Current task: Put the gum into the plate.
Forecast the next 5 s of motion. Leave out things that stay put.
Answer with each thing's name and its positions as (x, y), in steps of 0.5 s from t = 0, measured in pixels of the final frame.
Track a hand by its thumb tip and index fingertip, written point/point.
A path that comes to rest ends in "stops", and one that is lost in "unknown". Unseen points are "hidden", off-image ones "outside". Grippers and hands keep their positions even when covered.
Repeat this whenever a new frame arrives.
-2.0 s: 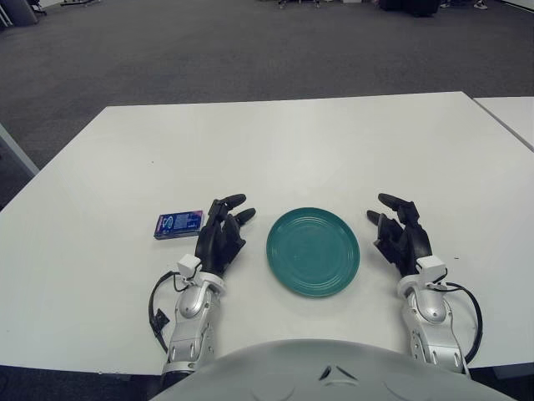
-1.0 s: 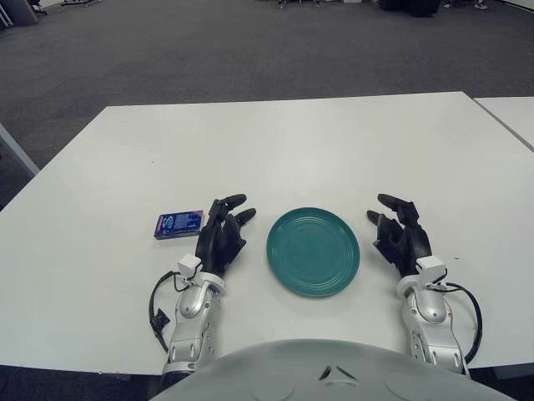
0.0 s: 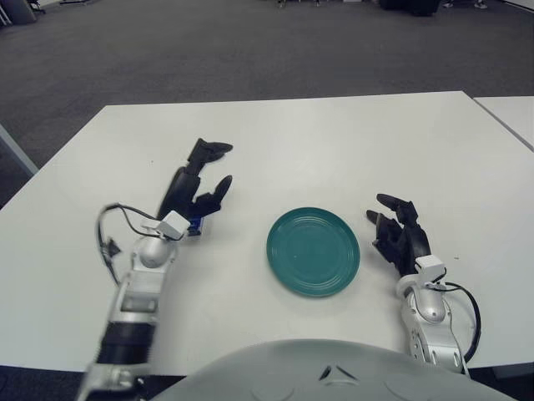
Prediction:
left robot hand: (230, 176)/(232, 147) (215, 199)/(222, 162) (202, 218)/(215, 173) (196, 229)/(213, 178) (193, 228)/(209, 177) (194, 226)/(211, 175) (196, 225)/(213, 173) (199, 224)/(215, 172) (197, 230)/(212, 179) (188, 246)/(199, 200) (189, 240)/(196, 202)

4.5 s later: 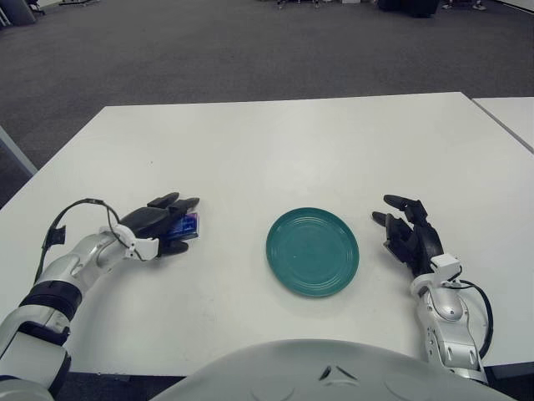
blue gum pack: (175, 227) (176, 223) (177, 218) (178, 219) (181, 221) (191, 215) (203, 187) (237, 193) (283, 213) (310, 222) (312, 230)
left robot hand: (188, 246)/(199, 200) (189, 240)/(196, 202) (191, 234)/(193, 204) (190, 236)/(195, 207) (191, 239)/(200, 210) (201, 234)/(214, 202) (215, 208)/(227, 173) (248, 217)/(262, 180) (290, 235)/(306, 203) (312, 242)/(331, 215) (311, 251)/(334, 224)
right robot hand: (389, 214)/(384, 198) (389, 213)/(384, 197) (390, 212)/(384, 196) (390, 213)/(384, 197) (391, 213)/(385, 197) (392, 213)/(387, 197) (389, 213)/(384, 197) (386, 212)/(382, 196) (380, 211)/(376, 195) (376, 212)/(372, 195) (372, 212)/(370, 196)

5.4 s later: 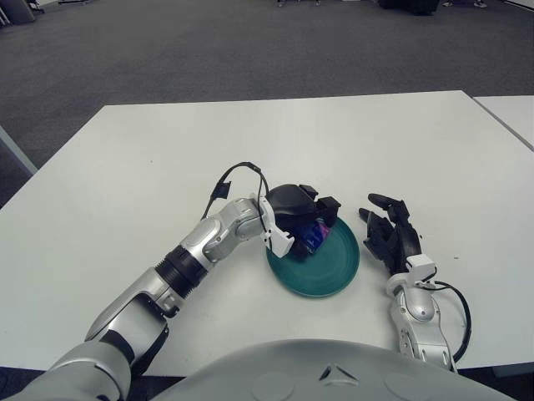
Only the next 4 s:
left robot hand: (305, 256)/(330, 226) (300, 267)/(345, 221) (313, 240)/(331, 184) (296, 194)/(294, 163) (252, 196)/(256, 182) (236, 202)/(242, 195) (240, 211)/(243, 204) (245, 215)/(246, 208) (248, 218)/(248, 211)

